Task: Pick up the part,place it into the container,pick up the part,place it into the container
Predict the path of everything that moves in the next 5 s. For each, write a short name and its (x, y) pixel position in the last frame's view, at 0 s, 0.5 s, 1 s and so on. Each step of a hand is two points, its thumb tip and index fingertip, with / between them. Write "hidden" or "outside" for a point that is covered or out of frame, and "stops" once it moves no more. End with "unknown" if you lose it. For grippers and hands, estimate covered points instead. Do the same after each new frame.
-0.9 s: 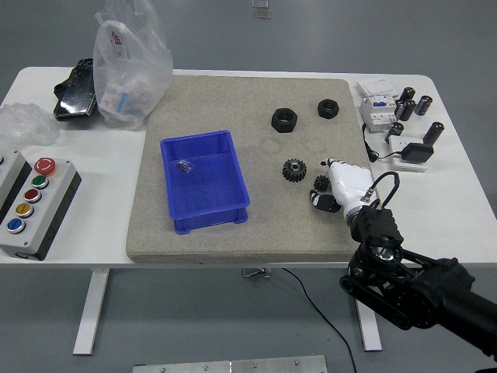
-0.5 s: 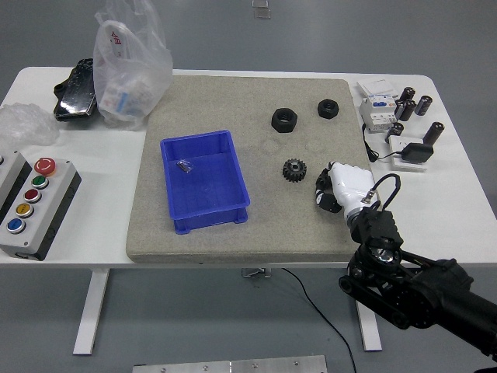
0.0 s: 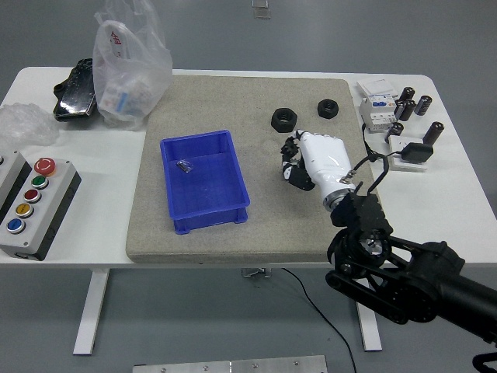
small black gear: (289, 151) (203, 180) (209, 183) (211, 203) (205, 204) (205, 204) (205, 204) (205, 204) (205, 204) (205, 204) hidden
large black gear: (294, 170) (294, 170) (294, 170) (294, 170) (294, 170) (294, 170) (294, 170) (297, 170) (271, 148) (224, 174) (203, 189)
white five-fingered robot hand: (285, 161)/(288, 142) (203, 190)/(200, 170) (210, 194)/(206, 175) (217, 194)/(215, 163) (253, 157)/(261, 120) (289, 171)/(298, 140) (268, 185)/(289, 159) (287, 178)/(294, 160) (262, 156)/(268, 133) (218, 187)/(217, 160) (198, 203)/(193, 175)

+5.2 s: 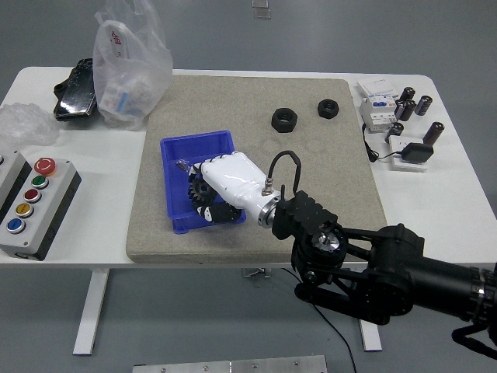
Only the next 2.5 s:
large black gear: (201, 192) (196, 202) (193, 205) stops
white five-fingered robot hand: (196, 205)/(191, 178) (205, 186)/(200, 159) (260, 146)/(262, 121) (330, 127)/(339, 101) (391, 127)/(405, 98) (406, 128)/(420, 100)

